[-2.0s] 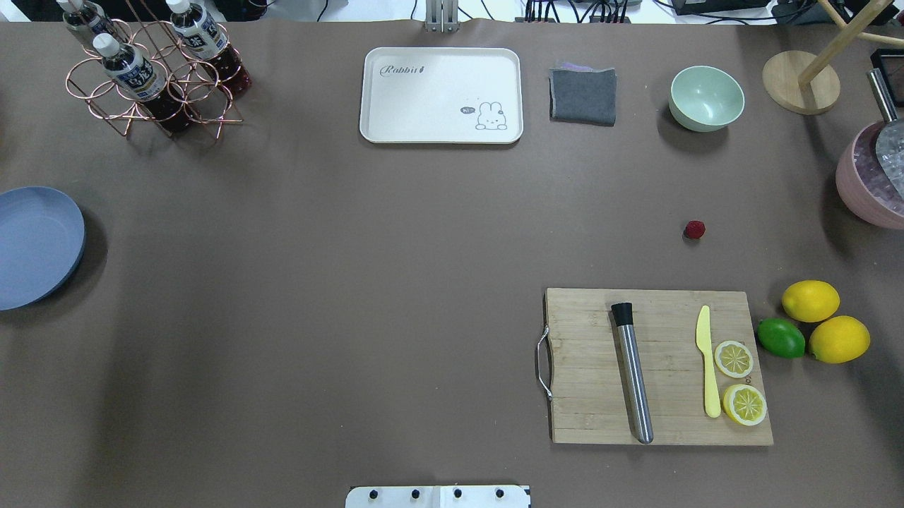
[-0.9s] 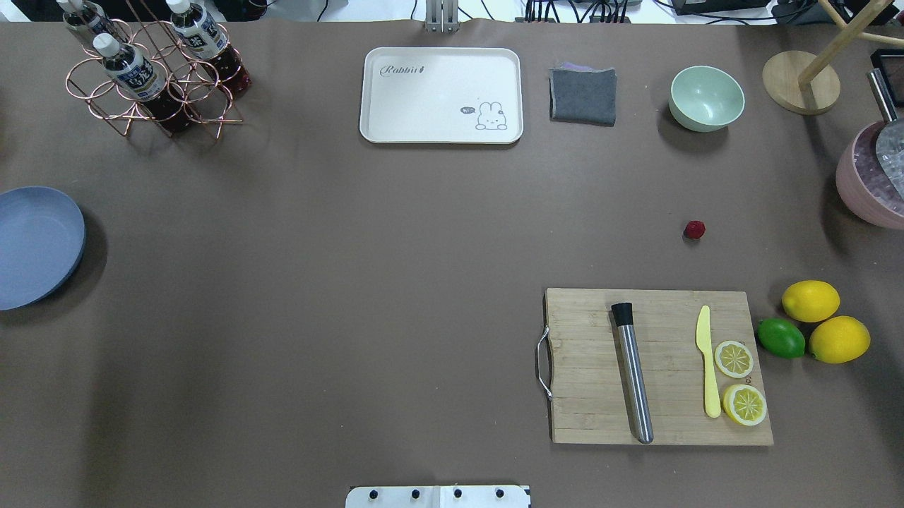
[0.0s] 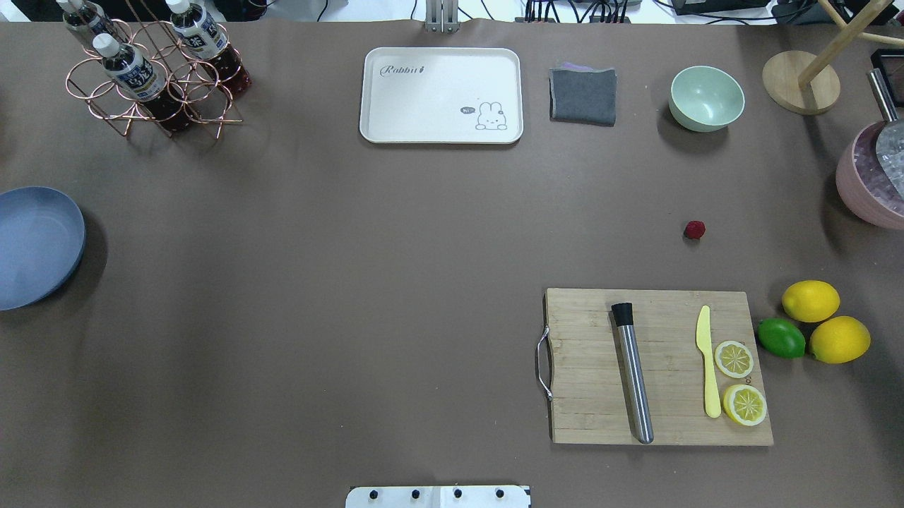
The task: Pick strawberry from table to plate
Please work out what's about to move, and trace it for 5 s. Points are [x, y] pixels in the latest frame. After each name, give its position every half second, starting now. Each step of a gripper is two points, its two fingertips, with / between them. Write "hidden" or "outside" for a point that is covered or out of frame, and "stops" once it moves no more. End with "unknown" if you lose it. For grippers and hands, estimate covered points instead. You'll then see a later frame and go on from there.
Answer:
blue plate: [14, 248] [14, 248] [14, 248] [45, 237] [103, 216] [224, 174] [362, 207] [416, 232] [436, 249] [452, 264] [452, 264]
robot's left gripper: outside outside outside outside [20, 212]/[22, 212] [164, 185]/[166, 184] [308, 225]/[310, 224] [374, 269]/[376, 268] [390, 287]/[394, 285] [372, 293]/[410, 273] [367, 292]/[411, 269]
robot's right gripper: outside outside outside outside [884, 162]/outside [828, 146]/[879, 141] [781, 166]/[830, 160] [744, 174]/[792, 168] [716, 191]/[763, 185] [694, 216]/[741, 207] [681, 222]/[722, 214]

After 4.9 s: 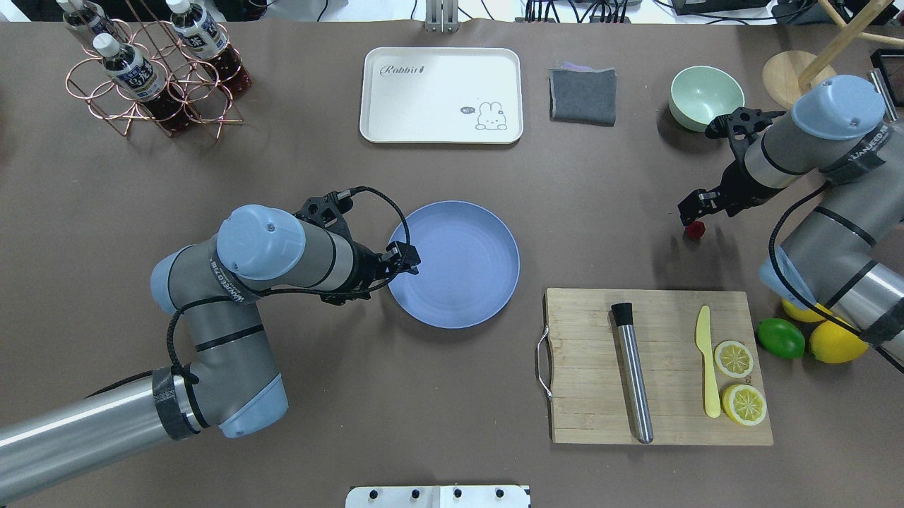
red strawberry: [694, 230] [696, 230] [677, 216] [645, 205] [551, 226] [468, 257] [449, 274] stops
robot's left gripper: [368, 292]/[411, 270] [366, 290]/[410, 268] [366, 288]/[409, 265] [332, 263]/[376, 241] [230, 221]/[277, 209] [203, 209]/[250, 199] [194, 201]/[241, 189] [136, 180]/[184, 167] outside/[18, 173] outside outside
robot's right gripper: [684, 222]/[728, 212] [681, 225]/[710, 219] [680, 222]/[695, 219] [605, 197]/[622, 195] [494, 229]/[512, 229] [451, 262]/[468, 262] [441, 264]/[471, 265] [534, 185]/[587, 191] [821, 149]/[868, 139] outside outside

